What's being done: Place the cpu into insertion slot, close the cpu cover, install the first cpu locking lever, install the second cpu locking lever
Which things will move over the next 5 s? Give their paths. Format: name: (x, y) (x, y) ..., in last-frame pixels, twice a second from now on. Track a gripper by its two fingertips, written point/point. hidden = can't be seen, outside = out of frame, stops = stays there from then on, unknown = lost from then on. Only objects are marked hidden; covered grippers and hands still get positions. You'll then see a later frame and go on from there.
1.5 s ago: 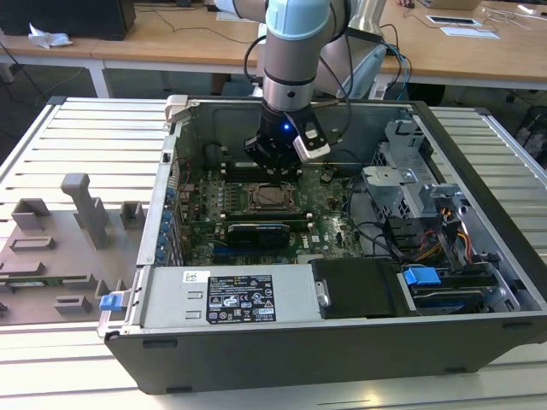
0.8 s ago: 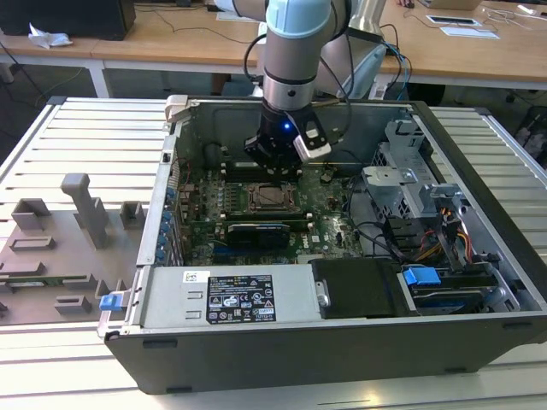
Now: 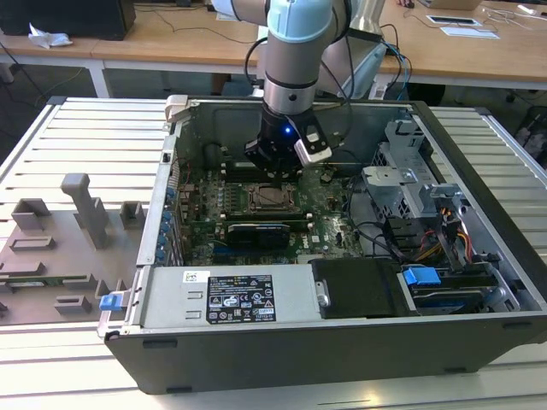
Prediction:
gripper: (277, 186)/(277, 186) (278, 181)/(278, 181) (278, 179)/(278, 179) (278, 187)/(278, 187) (278, 191)/(277, 191) (279, 184)/(278, 184) (279, 180)/(279, 180) (280, 171)/(280, 171) (281, 163)/(281, 163) stops

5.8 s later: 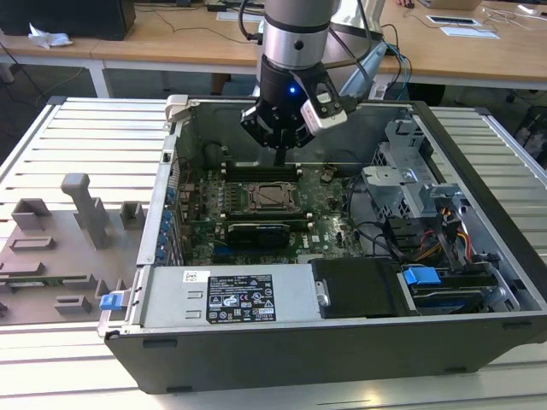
gripper: (280, 164)/(279, 164) (279, 165)/(279, 165) (279, 167)/(278, 167) (279, 169)/(278, 169) (279, 170)/(278, 170) (279, 172)/(278, 172) (278, 174)/(278, 174) (278, 177)/(278, 177) (278, 181)/(278, 181) (278, 186)/(277, 186) (279, 188)/(278, 188)

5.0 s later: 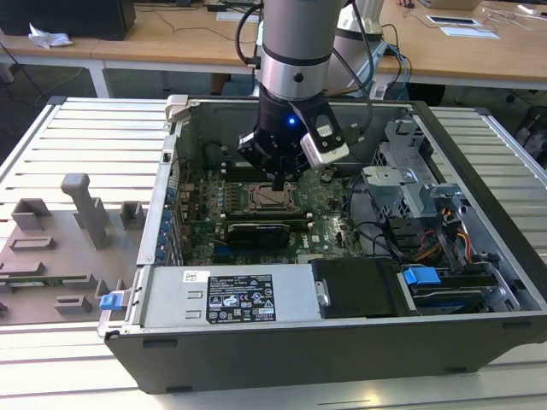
gripper: (279, 188)/(278, 188) (279, 190)/(278, 190) (278, 193)/(278, 193) (278, 196)/(278, 196) (278, 198)/(277, 198) (277, 201)/(277, 201) (277, 200)/(276, 200) (270, 202)/(270, 202) (268, 205)/(268, 205) (267, 208)/(267, 208) (266, 210)/(266, 210)

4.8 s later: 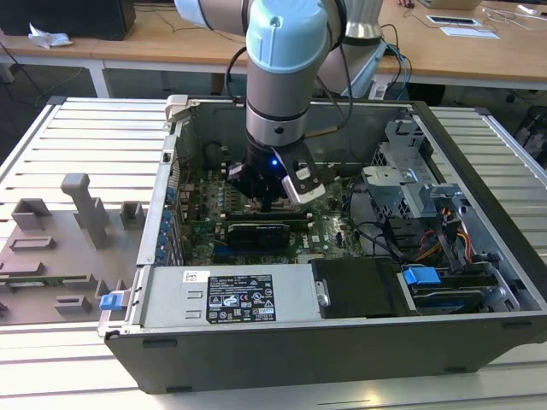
gripper: (267, 209)/(266, 209) (263, 210)/(262, 210) (251, 211)/(251, 211) (246, 211)/(246, 211) (245, 210)/(245, 210) (245, 210)/(245, 210) (244, 210)/(244, 210) (247, 205)/(247, 205) (261, 204)/(260, 204) (271, 202)/(271, 202) (272, 198)/(272, 198)

